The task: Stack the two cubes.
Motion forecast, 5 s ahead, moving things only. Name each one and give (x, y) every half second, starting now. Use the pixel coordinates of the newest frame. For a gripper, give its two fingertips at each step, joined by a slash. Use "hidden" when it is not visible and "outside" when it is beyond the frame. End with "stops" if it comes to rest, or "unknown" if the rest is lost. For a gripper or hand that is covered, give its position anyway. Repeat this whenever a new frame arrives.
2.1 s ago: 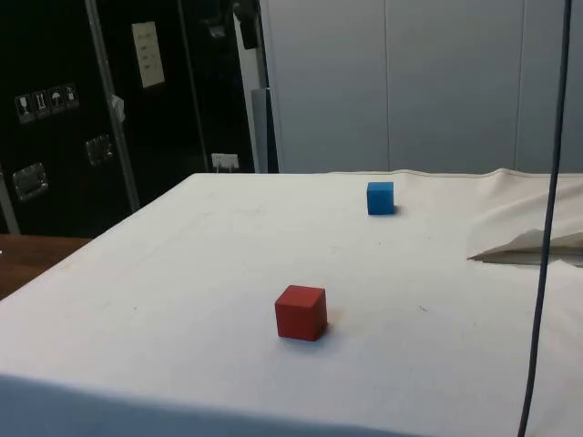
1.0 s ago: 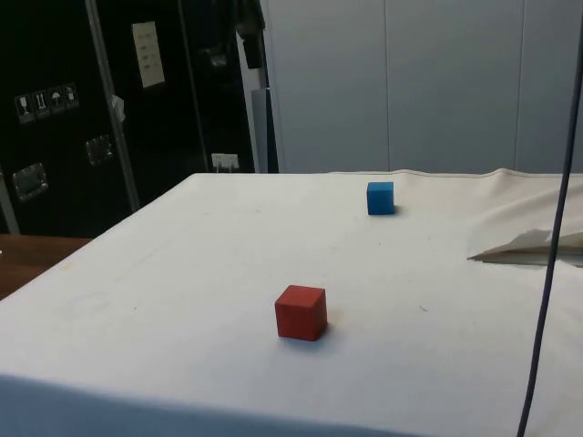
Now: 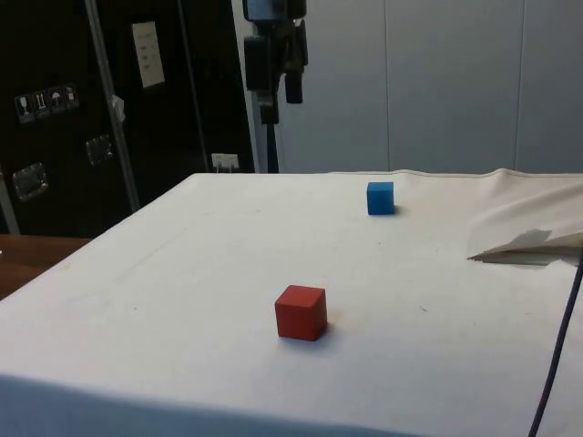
red cube: (301, 313) (301, 313) (301, 313) (301, 313) (301, 313) (301, 313) (301, 313) (301, 313) (302, 312) (304, 309) (299, 294)
black robot gripper: (270, 122)/(294, 101) (269, 154)/(295, 130) (267, 194)/(294, 167) (272, 235)/(298, 205) (279, 275)/(304, 243) (287, 306)/(312, 271) (293, 314)/(317, 279) (296, 319)/(320, 285) (298, 324)/(318, 292) (301, 327)/(315, 299) (296, 313)/(308, 289)

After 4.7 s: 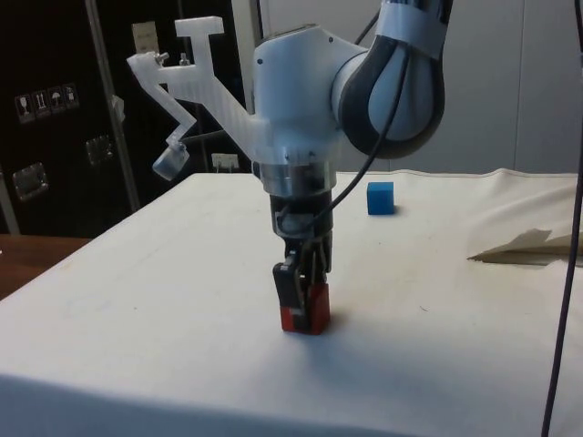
red cube: (304, 308) (296, 285) (291, 242) (292, 214) (297, 188) (306, 165) (315, 145) (330, 140) (342, 136) (350, 135) (358, 133)
black robot gripper: (302, 328)/(313, 302) (291, 303)/(304, 280) (287, 260)/(300, 239) (288, 230)/(300, 211) (293, 204)/(305, 187) (301, 181)/(313, 166) (311, 161)/(323, 147) (327, 153)/(338, 141) (339, 149)/(349, 138) (347, 148)/(356, 137) (356, 145)/(364, 134)

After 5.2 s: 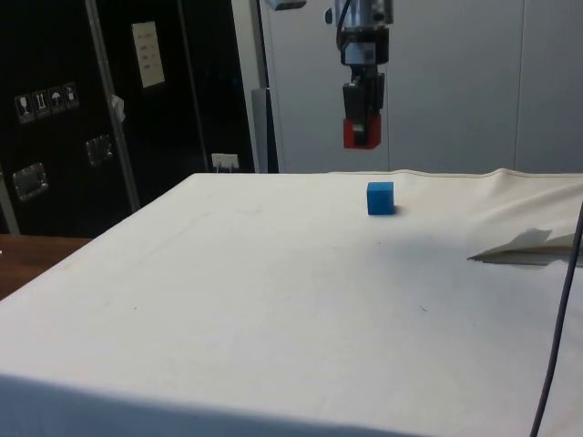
red cube: (362, 132) (366, 141) (370, 148) (374, 150) (377, 156) (379, 162) (381, 168) (381, 171) stops
black robot gripper: (360, 144)/(367, 133) (365, 153)/(371, 142) (368, 160)/(373, 149) (374, 161)/(378, 151) (376, 167)/(380, 157) (378, 174)/(382, 163) (380, 179)/(384, 168) (380, 184)/(385, 173) (379, 186)/(386, 173) (376, 187)/(388, 168) (375, 184)/(387, 166)

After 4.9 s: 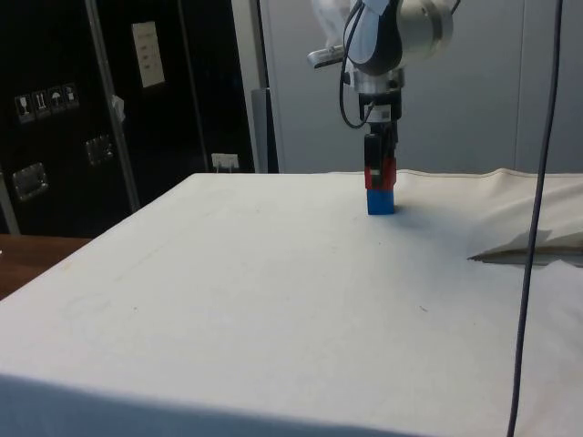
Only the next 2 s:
black robot gripper: (376, 187)/(388, 168) (371, 171)/(384, 156) (363, 151)/(378, 138) (354, 134)/(369, 123) (347, 127)/(363, 117)

